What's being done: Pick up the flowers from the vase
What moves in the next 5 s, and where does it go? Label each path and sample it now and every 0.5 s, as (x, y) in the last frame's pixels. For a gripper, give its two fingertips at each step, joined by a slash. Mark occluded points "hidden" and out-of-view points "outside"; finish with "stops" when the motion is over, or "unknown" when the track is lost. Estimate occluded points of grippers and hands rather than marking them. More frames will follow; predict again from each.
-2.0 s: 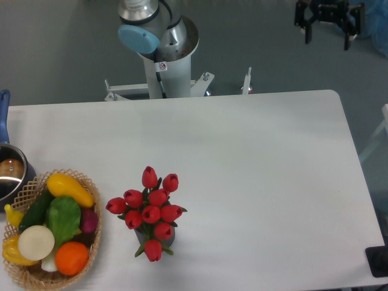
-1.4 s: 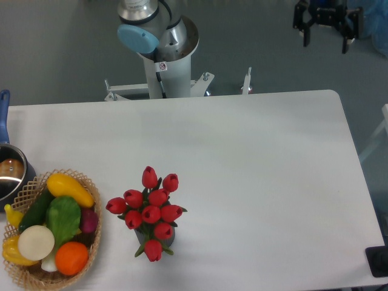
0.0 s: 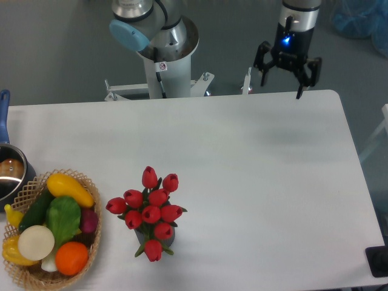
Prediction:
gripper: (296, 98)/(263, 86) (277, 121)/(244, 107) (255, 146)/(222, 127) (234, 170)/(204, 147) (220, 184)/(191, 159) (204, 194)/(177, 166) (196, 209)/(170, 181) (185, 212)/(160, 182) (177, 214)/(153, 184) (173, 217)/(150, 186) (168, 225)/(146, 194)

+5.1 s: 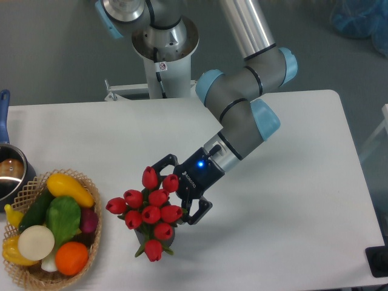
red tulip bouquet: (149, 213) (149, 213) (149, 212) (146, 211) (142, 212) (140, 211) (143, 207) (146, 195) (149, 182) (153, 168) (156, 154)
gripper: (168, 226)/(146, 195) (165, 227)/(143, 195) (160, 227)/(139, 194) (154, 224)/(139, 200) (151, 222)/(140, 205) (150, 221)/(141, 208) (152, 217)/(143, 204) (153, 206)/(143, 192) (152, 196)/(142, 183) (159, 190)/(148, 176) (162, 179)/(150, 165)

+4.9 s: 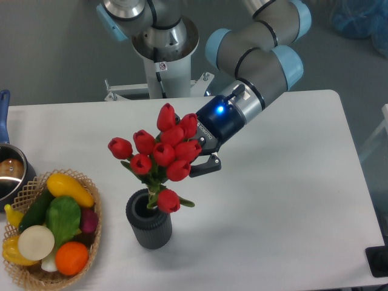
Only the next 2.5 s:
red tulip bouquet: (157, 158) (153, 143) (150, 129) (209, 117) (284, 107) (335, 99)
gripper: (163, 182)/(151, 168) (156, 171)/(144, 156) (152, 159)/(139, 144) (184, 153)/(169, 139) (271, 143)/(252, 134) (349, 111)/(329, 107)

